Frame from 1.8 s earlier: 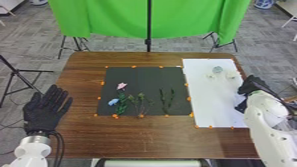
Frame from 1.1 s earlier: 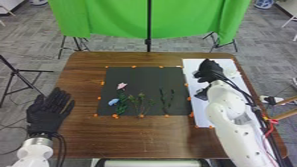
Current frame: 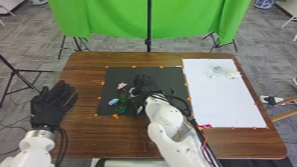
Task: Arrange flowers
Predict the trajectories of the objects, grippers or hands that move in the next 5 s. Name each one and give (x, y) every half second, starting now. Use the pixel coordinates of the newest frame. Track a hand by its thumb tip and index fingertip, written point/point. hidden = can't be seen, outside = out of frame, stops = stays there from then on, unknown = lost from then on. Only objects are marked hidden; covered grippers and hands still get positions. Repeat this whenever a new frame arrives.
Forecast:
white daisy head with yellow centre: (210, 76) (210, 76) (210, 76) (210, 76) (210, 76) (210, 76) (210, 76) (204, 75) (175, 74) (154, 85) (148, 96)
left hand: (45, 87)/(62, 81) (46, 90)/(62, 83) (45, 84)/(60, 78) (45, 87)/(61, 80) (41, 90)/(57, 83) (40, 91)/(56, 84) (41, 92)/(57, 84) (42, 91)/(58, 84) (44, 91)/(59, 84) (45, 91)/(61, 83) (45, 89)/(62, 82)
right hand: (133, 93)/(136, 85) (132, 95)/(135, 87) (134, 91)/(136, 83) (133, 91)/(138, 81) (168, 69)/(174, 60) (201, 75)/(204, 69) (210, 81)/(212, 75) (201, 83)/(204, 77) (172, 78)/(175, 73) (152, 86)/(154, 80) (147, 97)/(148, 91)

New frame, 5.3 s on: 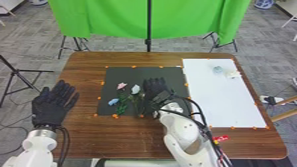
large cream flower head: (232, 74) (232, 74) (232, 74) (232, 74) hidden hidden hidden (175, 77) (167, 80) (171, 86) (172, 87)
right hand: (145, 98)/(145, 91) (142, 99)/(144, 91) (142, 101)/(145, 91) (147, 92)/(151, 81) (174, 90)/(179, 81) (202, 88)/(206, 81) (230, 86)/(233, 80) (183, 80)/(185, 74) (166, 84)/(165, 76) (170, 90)/(168, 80) (181, 81)/(181, 69)

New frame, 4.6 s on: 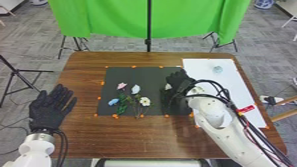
round teal flower head: (218, 70) (218, 70) (218, 70) (218, 70) hidden hidden (194, 82) (187, 92) (179, 101) stops
left hand: (44, 91)/(60, 85) (44, 91)/(61, 85) (45, 91)/(62, 85) (47, 91)/(64, 84) (51, 89)/(68, 81) (56, 87)/(73, 79) (53, 86)/(70, 77) (48, 86)/(65, 77) (44, 86)/(61, 78) (42, 85)/(59, 77) (36, 72)/(55, 65)
right hand: (170, 91)/(168, 81) (183, 79)/(184, 66) (196, 66)/(199, 51) (205, 62)/(209, 48) (207, 70)/(211, 60) (208, 79)/(212, 72) (196, 84)/(200, 77) (186, 93)/(189, 86) (180, 99)/(182, 92) (184, 91)/(186, 81) (195, 70)/(199, 61)

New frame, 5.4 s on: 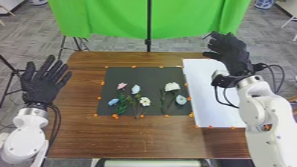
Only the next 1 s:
left hand: (31, 63)/(51, 56) (30, 58)/(51, 51) (21, 56)/(43, 48)
right hand: (204, 54)/(209, 45) (194, 56)/(201, 46) (195, 51)/(202, 42)

